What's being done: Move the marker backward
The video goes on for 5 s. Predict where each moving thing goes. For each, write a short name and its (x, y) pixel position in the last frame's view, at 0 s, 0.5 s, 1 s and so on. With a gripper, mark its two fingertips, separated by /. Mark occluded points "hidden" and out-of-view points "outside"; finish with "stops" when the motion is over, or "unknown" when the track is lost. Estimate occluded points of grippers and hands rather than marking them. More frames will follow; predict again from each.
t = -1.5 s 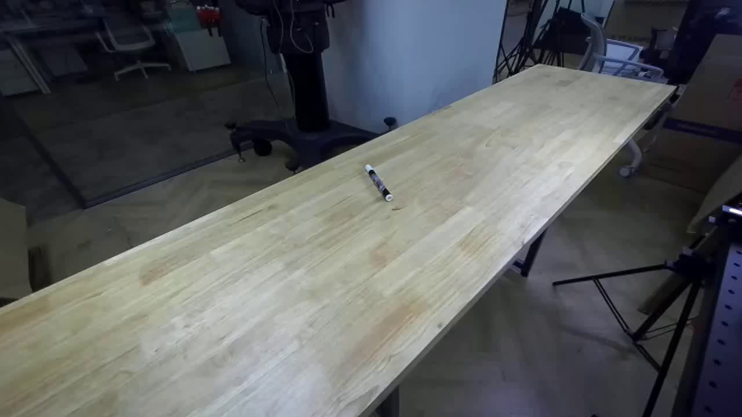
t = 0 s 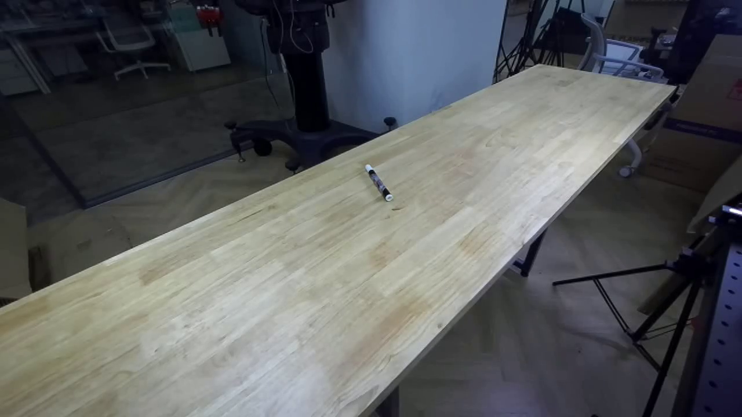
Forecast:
gripper: outside (527, 39)/(493, 41) (519, 48)/(486, 54) (483, 111)/(452, 129) (465, 146)/(435, 168) (460, 150)/(425, 168) (434, 169)/(398, 184) (410, 177)/(374, 190) (402, 179)/(367, 187) (387, 184)/(370, 187) (387, 183)/(380, 184)

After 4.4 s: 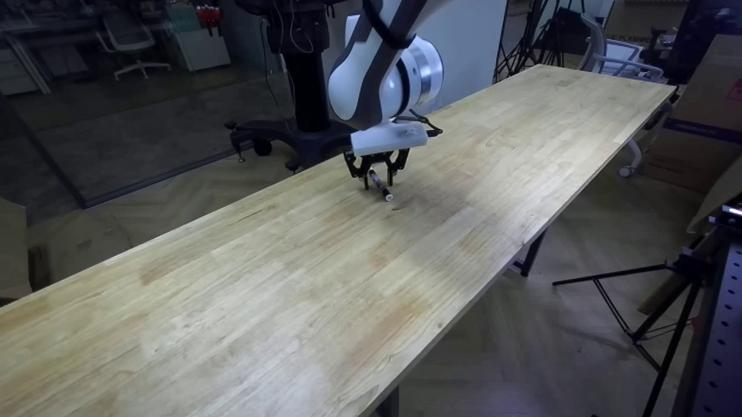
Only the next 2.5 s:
black and white marker: (379, 183) (387, 181) (396, 181) (412, 198) (424, 218) (429, 235)
gripper: (390, 184)/(368, 188) (385, 183)/(379, 184) (402, 181)/(395, 183) (418, 182)/(410, 184) (430, 226)/(421, 228) (433, 229)/(420, 233)

